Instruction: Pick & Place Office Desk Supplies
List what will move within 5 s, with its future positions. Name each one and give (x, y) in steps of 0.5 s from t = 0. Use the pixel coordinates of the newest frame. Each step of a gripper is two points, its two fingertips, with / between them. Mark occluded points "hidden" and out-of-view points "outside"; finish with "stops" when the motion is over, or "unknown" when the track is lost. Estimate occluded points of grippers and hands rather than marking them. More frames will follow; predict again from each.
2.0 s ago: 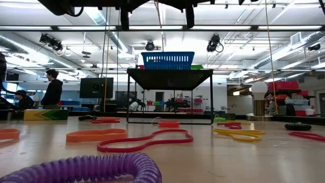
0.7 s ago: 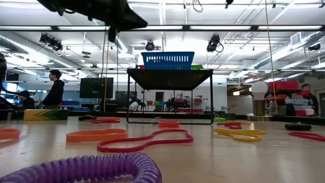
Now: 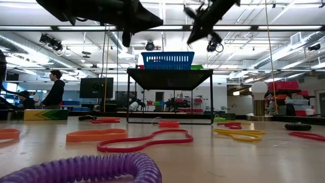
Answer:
robot's left gripper: (163, 23)/(163, 23) (161, 29)/(161, 29) (140, 30)/(140, 30) (133, 27)/(133, 26) (133, 28)/(133, 27) (133, 28)/(133, 27) (133, 29)/(134, 28) (133, 29)/(134, 28) (133, 29)/(133, 28) (132, 32)/(133, 32) (131, 42)/(131, 42)
robot's right gripper: (187, 44)/(187, 44) (183, 71)/(183, 72) (181, 68)/(186, 71) (185, 40)/(189, 43) (185, 37)/(185, 37) (184, 63)/(185, 63) (180, 61)/(186, 62) (181, 57)/(185, 51) (177, 50)/(184, 44) (199, 36)/(200, 36) (236, 33)/(235, 34)

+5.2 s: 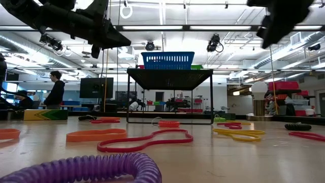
black spiral wrist coil: (298, 127) (298, 127) (298, 127) (298, 127) (298, 127) (296, 127) (296, 127) (295, 127) (293, 126) (279, 94) (259, 42)
robot's left gripper: (131, 43)/(131, 43) (130, 47)/(130, 47) (129, 48)/(129, 48) (128, 53)/(128, 53) (127, 53)/(127, 53) (127, 54)/(127, 53) (127, 53)/(127, 52) (126, 52)/(126, 51) (126, 52)/(126, 51) (123, 57)/(124, 57) (123, 59)/(123, 59)
robot's right gripper: (265, 48)/(264, 49) outside outside (313, 116)/(292, 114) (304, 125)/(295, 124) (298, 123)/(297, 123) (280, 98)/(279, 99) (292, 117)/(283, 117) (292, 132)/(286, 131) (286, 117)/(285, 117) (269, 64)/(268, 64)

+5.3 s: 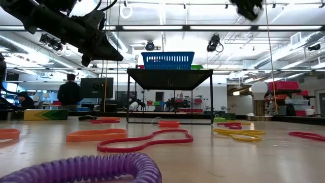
black spiral wrist coil: (247, 10) (186, 1) hidden hidden hidden hidden hidden hidden hidden hidden hidden
robot's left gripper: (123, 59)/(123, 59) (123, 58)/(123, 57) (123, 57)/(124, 57) (123, 57)/(124, 57) (126, 49)/(126, 49) (133, 32)/(133, 31) (129, 24)/(130, 24) (106, 44)/(106, 44) (91, 83)/(92, 82) (94, 100)/(95, 99) (91, 113)/(91, 112)
robot's right gripper: (234, 4)/(233, 5) (182, 3)/(182, 4) (165, 54)/(165, 54) (164, 54)/(166, 56) (172, 22)/(173, 24) (181, 5)/(181, 6) (208, 5)/(208, 5) (222, 12)/(222, 13) (222, 13)/(222, 13) (223, 14)/(223, 15) (219, 20)/(219, 21)

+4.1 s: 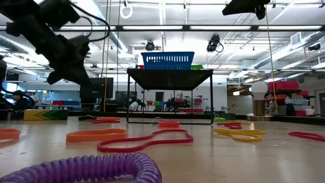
large red rubber band: (145, 140) (145, 140) (145, 140) (145, 140) (145, 140) (144, 140) (143, 140) (163, 125) (183, 113) (181, 119) (179, 125)
robot's left gripper: (91, 87)/(91, 87) (95, 102)/(96, 101) (94, 110)/(94, 110) (98, 86)/(98, 86) (102, 77)/(102, 77) (102, 77)/(102, 77) (102, 77)/(102, 77) (101, 79)/(101, 78) (99, 83)/(99, 82) (97, 86)/(97, 86) (97, 87)/(97, 87)
robot's right gripper: (222, 13)/(222, 13) (223, 14)/(223, 14) (217, 27)/(217, 27) (209, 68)/(209, 69) (172, 118)/(175, 118) (177, 130)/(178, 130) (176, 133)/(177, 133) (194, 101)/(194, 101) (173, 90)/(173, 90) (162, 120)/(162, 120) (162, 131)/(170, 134)

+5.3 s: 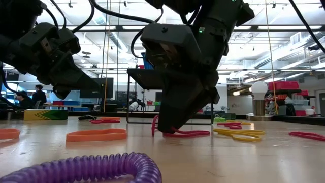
large red rubber band: (178, 129) (172, 117) (165, 80) (169, 31) (180, 34) hidden hidden hidden hidden hidden hidden
robot's left gripper: (97, 87)/(97, 87) (97, 87)/(97, 87) (100, 88)/(100, 88) (103, 82)/(103, 82) (108, 75)/(108, 75) (114, 79)/(114, 79) (117, 77)/(117, 77) (120, 76)/(120, 76) (124, 74)/(125, 74) (127, 62)/(127, 61) (126, 68)/(126, 68)
robot's right gripper: (164, 138)/(171, 140) (166, 132)/(167, 132) (157, 58)/(157, 58) (167, 10)/(167, 10) (178, 15)/(178, 15) (180, 56)/(180, 56) (183, 65)/(186, 66) (178, 54)/(184, 52) (179, 35)/(186, 38) (178, 19)/(179, 19) (183, 40)/(183, 40)

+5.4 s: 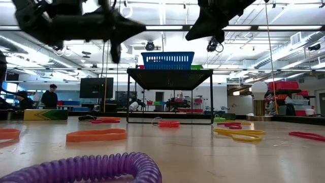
robot's left gripper: (146, 28)/(146, 27) (168, 14)/(168, 14) (130, 36)/(130, 36) (66, 46)/(66, 46) (43, 61)/(40, 57) (59, 77)/(58, 73) (67, 98)/(68, 89) (46, 109)/(39, 104) (46, 119)/(43, 118) (86, 108)/(86, 108) (102, 100)/(102, 99)
robot's right gripper: (186, 39)/(186, 39) (188, 33)/(188, 33) (191, 29)/(191, 29) (212, 25)/(212, 25) (250, 45)/(250, 45) (243, 54)/(243, 54) (229, 76)/(229, 76) (221, 85)/(221, 85) (218, 85)/(218, 85) (221, 76)/(221, 76) (250, 72)/(250, 72)

